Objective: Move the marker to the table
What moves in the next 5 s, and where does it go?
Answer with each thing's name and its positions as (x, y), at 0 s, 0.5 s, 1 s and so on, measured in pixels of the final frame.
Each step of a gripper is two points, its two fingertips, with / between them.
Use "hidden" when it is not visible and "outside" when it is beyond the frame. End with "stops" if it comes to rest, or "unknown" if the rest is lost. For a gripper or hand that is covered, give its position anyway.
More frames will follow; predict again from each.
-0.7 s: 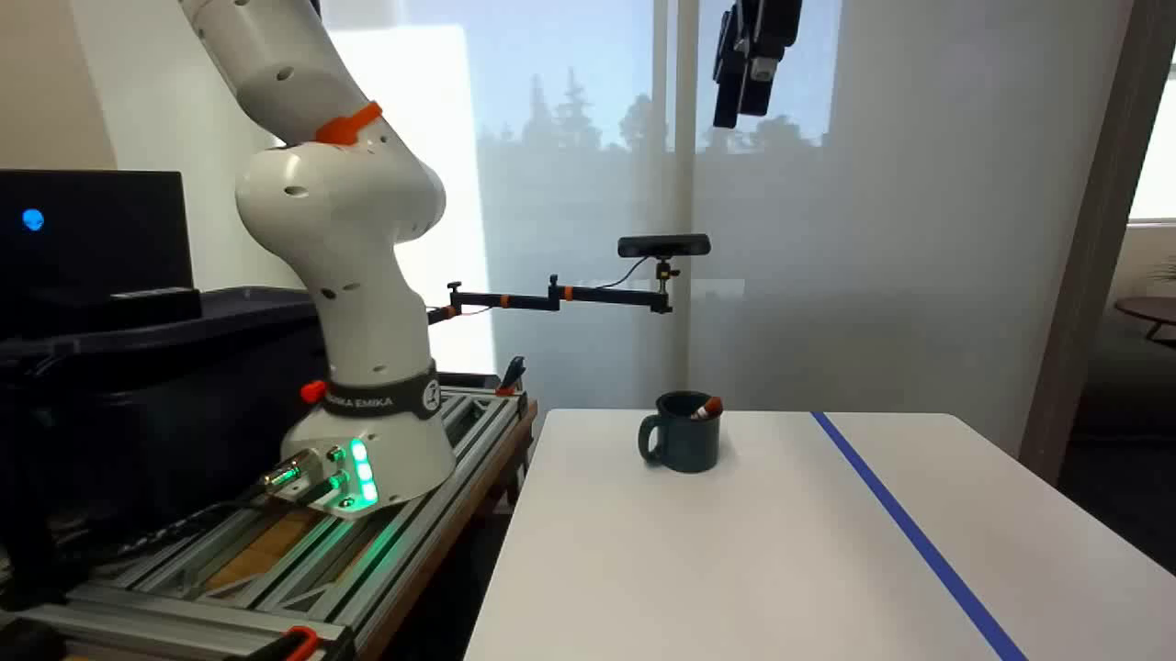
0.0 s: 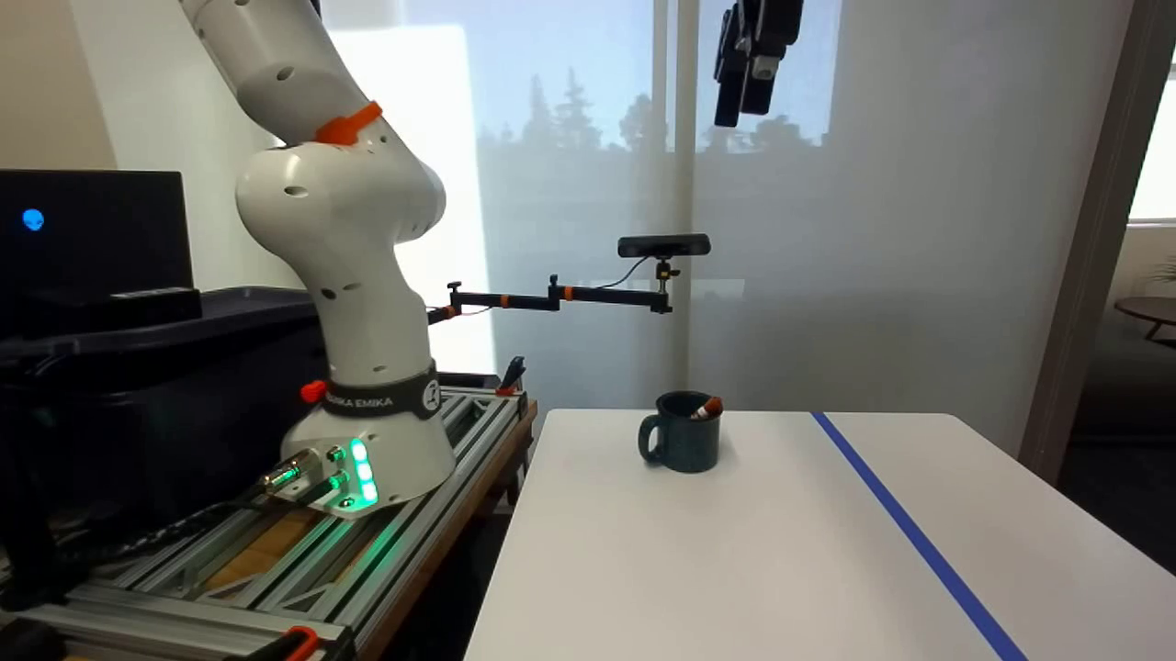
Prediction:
gripper: (754, 113)/(727, 126) (744, 185)/(722, 181) (739, 250)/(728, 232) (735, 312)/(731, 289) (732, 356)/(731, 328) (724, 378)/(725, 348) (720, 390)/(722, 359) (719, 400)/(720, 380) (713, 410)/(716, 392) stops

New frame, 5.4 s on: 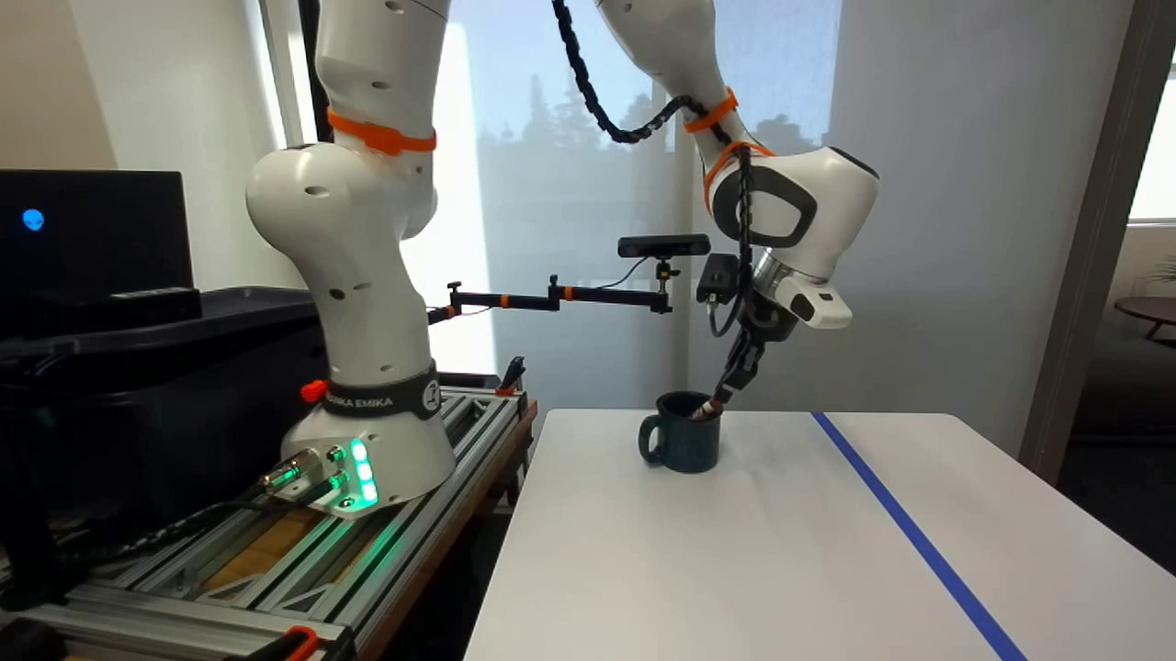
orange-capped marker: (693, 419) (697, 380) (705, 373) (701, 430) (689, 464) (692, 483) (708, 485) (716, 490) (709, 500) stops
gripper: (721, 400)/(722, 394) (717, 357)/(719, 353) (754, 341)/(756, 336) (735, 419)/(735, 412) (719, 459)/(719, 451) (727, 484)/(727, 476) (752, 511)/(749, 503) (765, 511)/(762, 504) (779, 495)/(772, 482) (814, 451)/(794, 419) (828, 421)/(808, 388)

